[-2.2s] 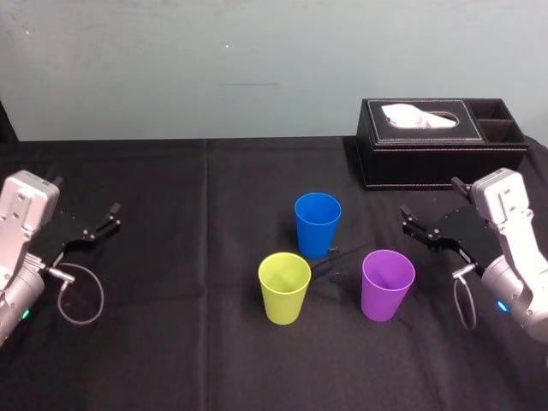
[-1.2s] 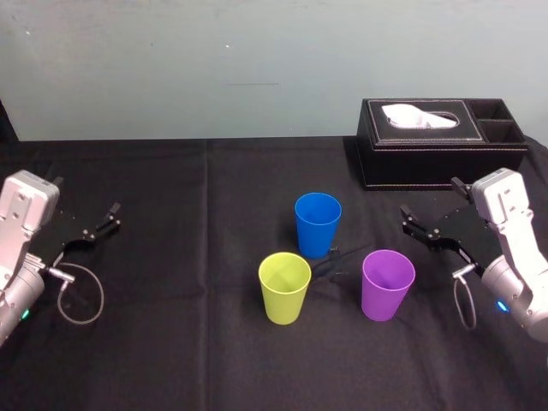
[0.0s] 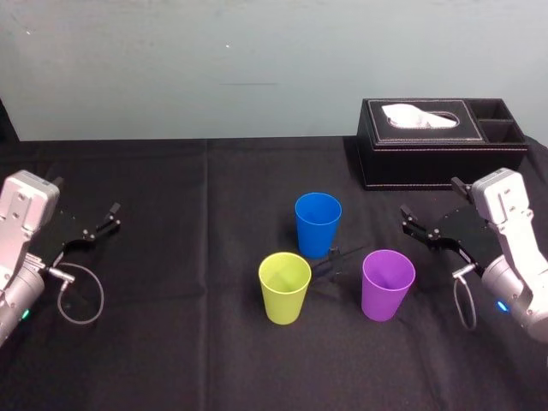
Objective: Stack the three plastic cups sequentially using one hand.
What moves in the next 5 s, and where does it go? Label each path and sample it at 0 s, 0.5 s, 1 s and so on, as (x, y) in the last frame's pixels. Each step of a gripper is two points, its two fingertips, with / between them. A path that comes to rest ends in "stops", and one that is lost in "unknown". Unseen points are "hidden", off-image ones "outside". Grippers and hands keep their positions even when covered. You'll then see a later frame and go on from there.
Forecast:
robot's right gripper: (401, 204)/(448, 179) (406, 198)/(453, 174) (429, 195)/(478, 167) (447, 224)/(493, 188) (456, 268)/(497, 229) (439, 312)/(476, 273) (420, 328)/(456, 291) (408, 326)/(444, 289) (395, 316)/(431, 280) (384, 308)/(420, 274) (375, 299)/(411, 267)

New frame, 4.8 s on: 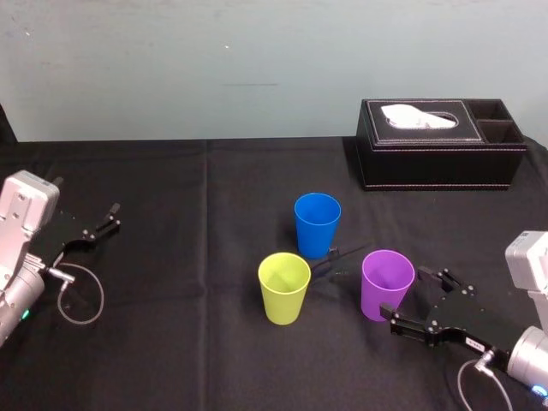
purple plastic cup: (385, 287) (385, 287) (385, 287) (386, 286) (386, 285) (387, 282) (387, 265) (370, 217) (349, 175) (330, 171) (322, 176)
robot's right gripper: (378, 302)/(414, 269) (369, 296)/(405, 265) (361, 292)/(397, 262) (364, 289)/(394, 264) (366, 287)/(393, 266) (366, 287)/(393, 266) (371, 271)/(400, 249) (364, 215)/(395, 192) (325, 177)/(357, 155) (307, 173)/(338, 152) (300, 177)/(330, 157)

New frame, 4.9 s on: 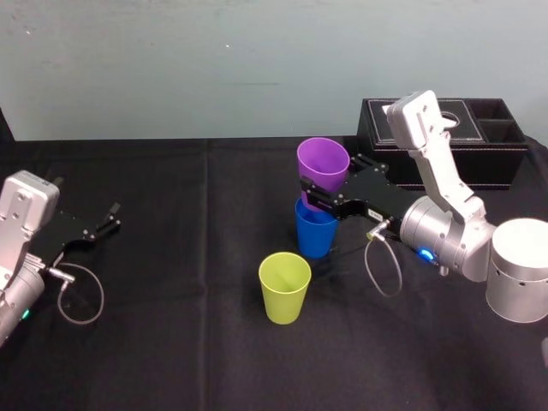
purple plastic cup: (322, 175) (321, 182) (320, 189) (319, 194) (319, 198) (318, 216) stops
robot's right gripper: (300, 176)/(330, 156) (301, 182)/(331, 162) (299, 190)/(329, 170) (299, 197)/(328, 177) (298, 200)/(326, 180) (293, 203)/(333, 176) (293, 203)/(333, 176) (299, 193)/(340, 164) (331, 222)/(372, 190) (327, 283)/(364, 248) (309, 311)/(343, 274)

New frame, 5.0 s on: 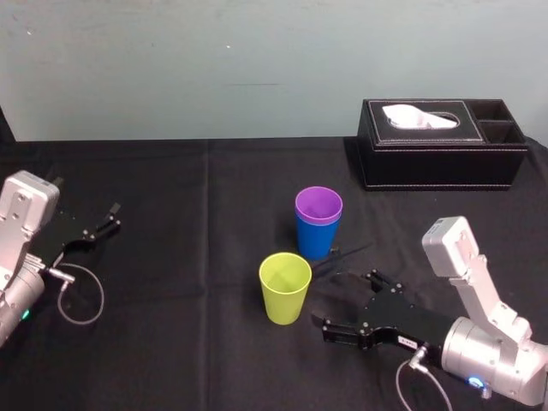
lime green plastic cup: (284, 289) (284, 289) (284, 289) (284, 289) (284, 289) (284, 289) (284, 289) (284, 289) (285, 286) (285, 285) (288, 271)
robot's right gripper: (309, 311)/(343, 274) (301, 315)/(335, 279) (291, 315)/(325, 278) (282, 310)/(316, 273) (274, 304)/(309, 269) (267, 301)/(302, 266) (261, 297)/(296, 263) (259, 297)/(294, 263) (264, 292)/(290, 267) (264, 291)/(289, 266) (265, 280)/(291, 254)

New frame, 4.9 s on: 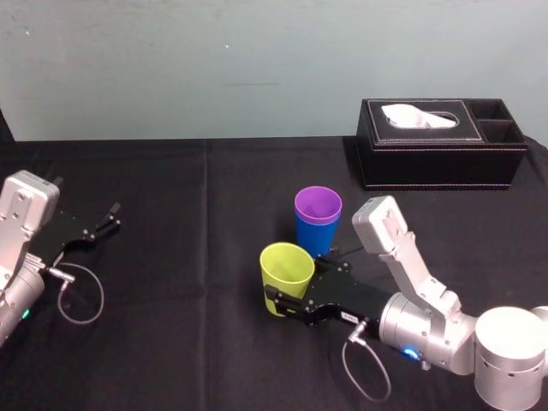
lime green plastic cup: (285, 279) (300, 240) (316, 201) (328, 171) (327, 173) (325, 175) (324, 178) (323, 185) (321, 192) (320, 204) (319, 215)
robot's right gripper: (264, 285)/(290, 259) (275, 246)/(304, 219) (294, 193)/(325, 167) (305, 172)/(336, 150) (305, 172)/(336, 152) (301, 175)/(332, 156) (302, 178)/(332, 160) (300, 188)/(330, 170) (300, 189)/(329, 170) (295, 193)/(335, 167) (295, 191)/(336, 166)

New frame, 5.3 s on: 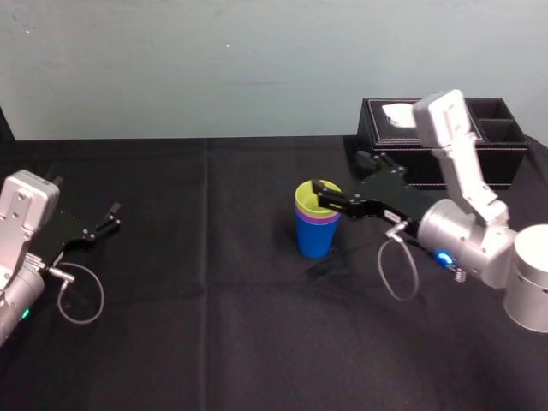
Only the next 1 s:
robot's right gripper: (311, 178)/(354, 153) (374, 188)/(419, 167) (392, 207)/(437, 189)

